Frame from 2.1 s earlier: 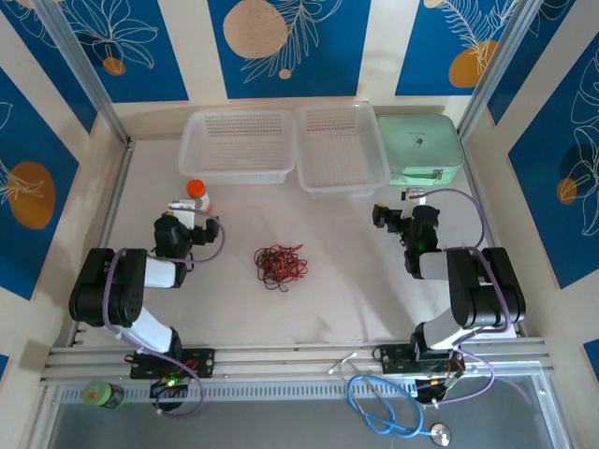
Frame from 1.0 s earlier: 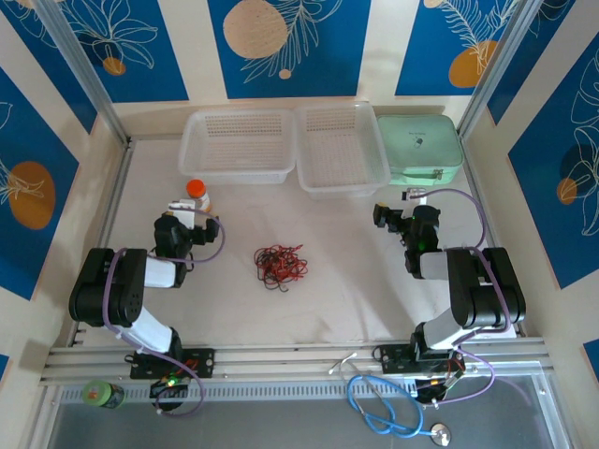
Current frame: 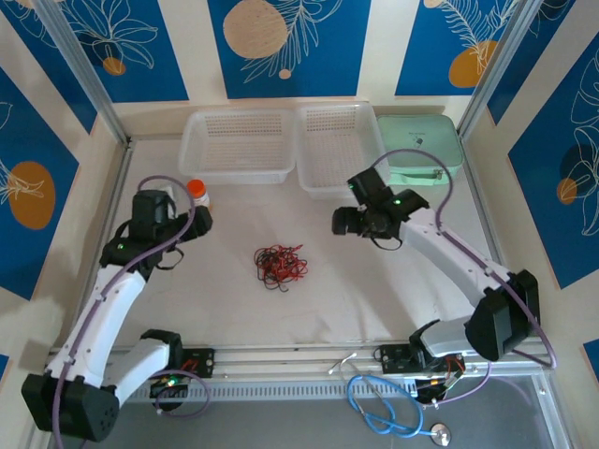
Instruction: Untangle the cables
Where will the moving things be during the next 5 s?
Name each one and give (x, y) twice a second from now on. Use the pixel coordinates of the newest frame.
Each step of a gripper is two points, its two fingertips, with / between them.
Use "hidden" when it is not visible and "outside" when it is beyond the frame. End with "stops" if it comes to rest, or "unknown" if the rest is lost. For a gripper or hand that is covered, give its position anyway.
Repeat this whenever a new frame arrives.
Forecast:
tangle of red and black cables: (280, 266) (280, 265) (279, 264) (283, 263) (293, 263) (294, 270) (292, 270) (291, 269) (292, 274) stops
short black cable: (282, 264) (282, 264) (282, 263) (286, 262) (295, 262) (296, 267) (294, 267) (293, 266) (295, 272) (294, 276) (293, 277)
robot's left gripper: (177, 224)/(204, 215) (248, 270)/(267, 269) (257, 268)/(273, 267) (268, 268)/(269, 268) (276, 269)/(276, 269) (281, 272)/(281, 272) (277, 273)/(278, 273) (268, 271)/(271, 271) (263, 276)/(270, 276) (262, 243)/(283, 247) (276, 249)/(294, 257)
robot's right gripper: (343, 225)/(373, 227) (291, 255)/(314, 256) (288, 260)/(303, 262) (311, 265)/(312, 265) (322, 264)/(334, 268) (296, 258)/(321, 267) (313, 269)/(313, 269) (322, 272)/(323, 272) (319, 263)/(339, 262) (306, 265)/(331, 274) (315, 274)/(336, 291)

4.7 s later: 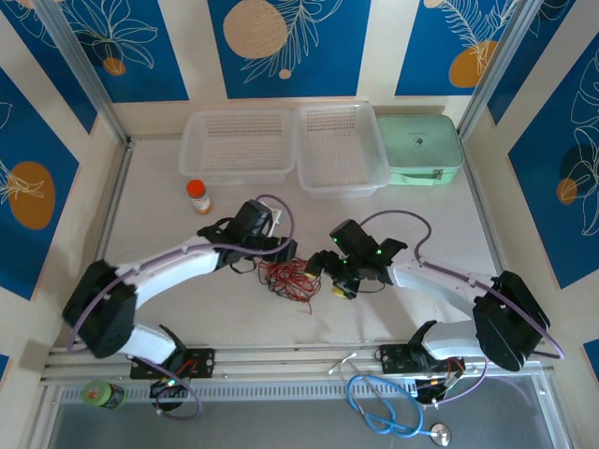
tangle of red and black cables: (290, 278) (290, 279) (287, 277) (276, 278) (265, 280) (265, 281) (275, 279) (279, 278) (281, 278) (287, 275) (286, 274)
short black cable: (293, 277) (293, 278) (290, 276) (282, 276) (275, 275) (276, 276) (287, 271) (293, 270) (298, 270) (315, 271) (318, 274)
robot's left gripper: (268, 242)/(291, 248) (284, 253)/(289, 255) (280, 234)/(281, 235) (249, 250)/(251, 250) (234, 273)/(235, 273) (234, 266)/(243, 266) (254, 260)/(268, 262) (263, 258)/(283, 261) (276, 264)/(277, 264) (263, 250)/(265, 250) (260, 260)/(261, 260)
robot's right gripper: (311, 273)/(334, 288) (317, 277)/(338, 294) (308, 275)/(328, 292) (290, 282)/(309, 295) (284, 288)/(299, 296) (292, 285)/(293, 285) (310, 273)/(311, 273) (313, 275)/(314, 276) (318, 276)/(319, 276) (344, 277)/(344, 278) (324, 272)/(349, 286)

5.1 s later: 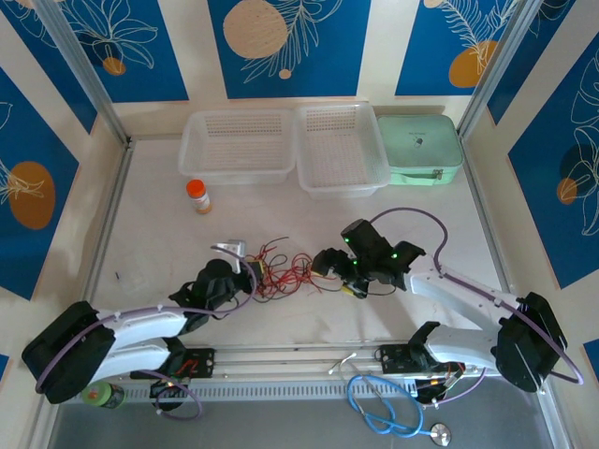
tangle of red and black cables: (285, 274) (275, 276) (272, 273) (285, 272) (303, 273) (319, 273) (313, 275) (307, 276) (300, 278) (294, 279) (300, 281)
short black cable: (316, 275) (308, 275) (306, 269) (322, 269) (340, 273) (353, 276) (347, 276) (342, 275) (340, 275) (344, 275) (352, 276)
robot's left gripper: (258, 262)/(260, 262) (251, 262)/(252, 263) (250, 263)/(251, 263) (251, 265)/(254, 265) (251, 262)/(269, 262) (262, 245)/(283, 247) (286, 247)/(304, 255) (289, 258)/(290, 258) (272, 265)/(272, 265) (252, 268)/(252, 268) (232, 281)/(241, 280)
robot's right gripper: (317, 271)/(343, 286) (277, 266)/(301, 284) (280, 274)/(281, 274) (315, 269)/(316, 269) (344, 280)/(345, 281) (351, 280)/(362, 287) (352, 280)/(376, 294) (331, 271)/(354, 283) (298, 264)/(315, 275) (315, 281)/(316, 281) (346, 280)/(348, 281)

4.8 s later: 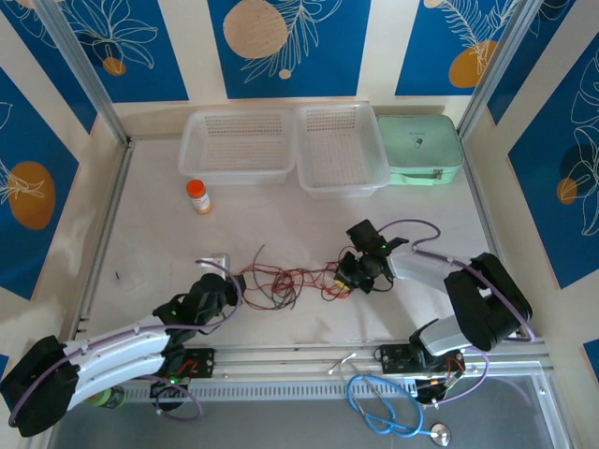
tangle of red and black cables: (296, 281) (307, 282) (309, 282) (311, 282) (311, 282) (313, 278) (320, 275) (322, 273) (321, 273) (314, 269) (308, 268)
short black cable: (350, 275) (356, 279) (356, 280) (357, 282) (359, 282) (367, 280) (376, 279) (377, 278) (376, 278) (372, 268) (368, 266)
robot's left gripper: (237, 276)/(242, 276) (235, 272)/(252, 272) (253, 254)/(277, 259) (271, 272)/(293, 278) (261, 272)/(281, 277) (232, 271)/(254, 276) (216, 258)/(240, 262) (250, 245)/(274, 252) (283, 267)/(304, 276) (257, 269)/(281, 274) (219, 261)/(245, 266)
robot's right gripper: (340, 282)/(341, 282) (341, 264)/(358, 272) (326, 264)/(342, 270) (310, 274)/(326, 280) (321, 277)/(335, 280) (334, 272)/(349, 276) (340, 267)/(364, 273) (344, 255)/(365, 264) (372, 277)/(389, 286) (382, 273)/(386, 275) (376, 273)/(384, 276)

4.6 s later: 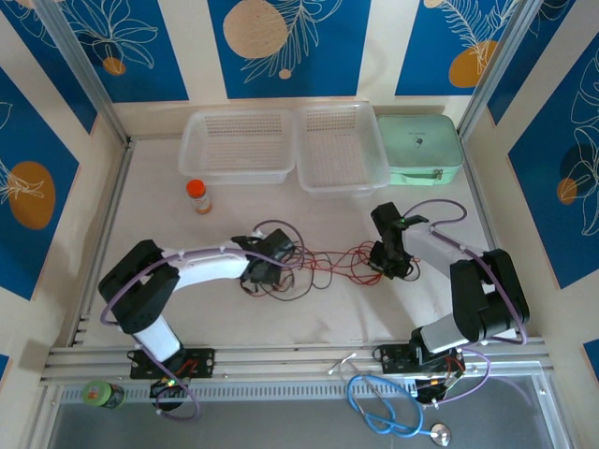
tangle of red and black cables: (313, 268) (307, 268) (302, 268) (296, 267) (289, 264) (283, 262) (278, 261) stops
short black cable: (372, 266) (367, 266) (363, 266) (358, 265) (354, 262) (349, 259) (346, 257) stops
robot's left gripper: (244, 269)/(269, 273) (219, 256)/(245, 261) (235, 246)/(261, 254) (311, 246)/(332, 262) (342, 250)/(360, 268) (334, 264)/(335, 265) (294, 260)/(300, 266) (297, 244)/(314, 256) (279, 246)/(298, 256) (281, 256)/(297, 262) (283, 257)/(298, 262)
robot's right gripper: (382, 272)/(386, 273) (374, 275)/(384, 278) (365, 259)/(386, 269) (378, 271)/(392, 282) (378, 269)/(391, 280) (379, 272)/(380, 274) (394, 271)/(395, 272) (356, 264)/(369, 273) (345, 252)/(361, 258) (340, 266)/(356, 275) (343, 271)/(350, 277)

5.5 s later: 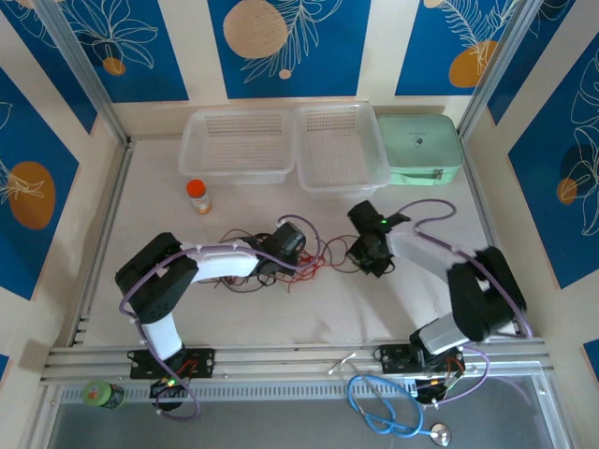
short black cable: (345, 254) (385, 231) (425, 207) (441, 190) (400, 181) (358, 132) (343, 136) (343, 155) stops
robot's left gripper: (286, 258)/(289, 259) (286, 258)/(288, 259) (287, 258)/(287, 259) (287, 258)/(287, 259) (299, 226)/(316, 234) (274, 217)/(296, 226) (250, 230)/(273, 238) (250, 235)/(274, 243) (282, 259)/(302, 267) (302, 260)/(322, 266) (302, 264)/(321, 268)
robot's right gripper: (363, 267)/(363, 267) (432, 245)/(432, 245) (467, 212)/(468, 212) (493, 198)/(493, 198) (431, 182)/(431, 182) (389, 129)/(389, 129) (364, 132)/(365, 133) (350, 135)/(363, 139) (364, 150)/(377, 155) (382, 201)/(395, 206) (392, 208)/(405, 213)

